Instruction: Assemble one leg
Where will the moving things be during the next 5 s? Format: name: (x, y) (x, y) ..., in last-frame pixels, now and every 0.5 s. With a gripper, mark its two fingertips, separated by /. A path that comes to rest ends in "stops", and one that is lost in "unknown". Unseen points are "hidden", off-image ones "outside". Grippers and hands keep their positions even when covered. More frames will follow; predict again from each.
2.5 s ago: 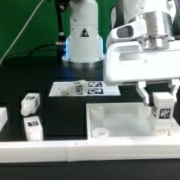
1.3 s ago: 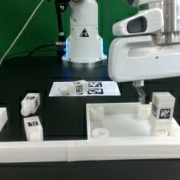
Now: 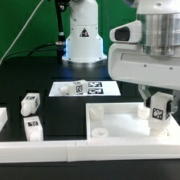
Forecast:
gripper: (154, 108)/(167, 111) (154, 107)/(162, 112) (147, 105)/outside (144, 109)/(178, 107) (153, 108)/(172, 108) (156, 106)/(170, 110) (157, 106)/(165, 111) (144, 106)/(177, 112) (141, 107)/(177, 110) (154, 106)/(175, 106) (156, 105)/(171, 108)

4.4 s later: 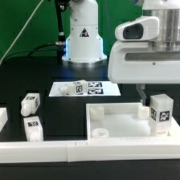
gripper: (150, 106)/(178, 106) (156, 105)/(172, 107) (158, 104)/(167, 109) (154, 103)/(171, 111) (148, 104)/outside (147, 107)/outside (156, 107)/(172, 107) (156, 106)/(170, 110) (158, 106)/(165, 111) (149, 105)/(178, 113) (145, 108)/outside

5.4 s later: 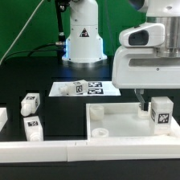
white table leg with tags: (161, 117) (163, 117) (161, 117) (160, 118) (161, 118) (161, 118) (159, 118) (156, 118) (158, 118) (161, 118) (161, 118)
gripper: (149, 110)/outside (156, 110)/(172, 111) (160, 109)/(172, 114) (160, 108)/(172, 116) (149, 108)/outside (145, 110)/outside (140, 113)/(174, 110) (149, 111)/(165, 112) (153, 109)/(167, 113) (158, 108)/(163, 114) (158, 107)/(170, 115)

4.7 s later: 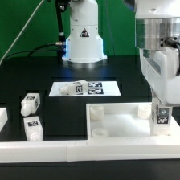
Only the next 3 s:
white table leg with tags: (161, 118) (161, 118) (161, 118) (161, 118) (156, 117) (145, 116) (143, 116)
white square tabletop: (127, 123) (127, 123) (127, 123) (127, 123) (124, 120) (117, 119) (116, 119)
gripper: (159, 108)/(163, 114) (155, 106)/(178, 116) (148, 108)/outside (148, 108)/outside (153, 108)/(169, 111) (137, 107)/(151, 111) (133, 106)/(152, 113)

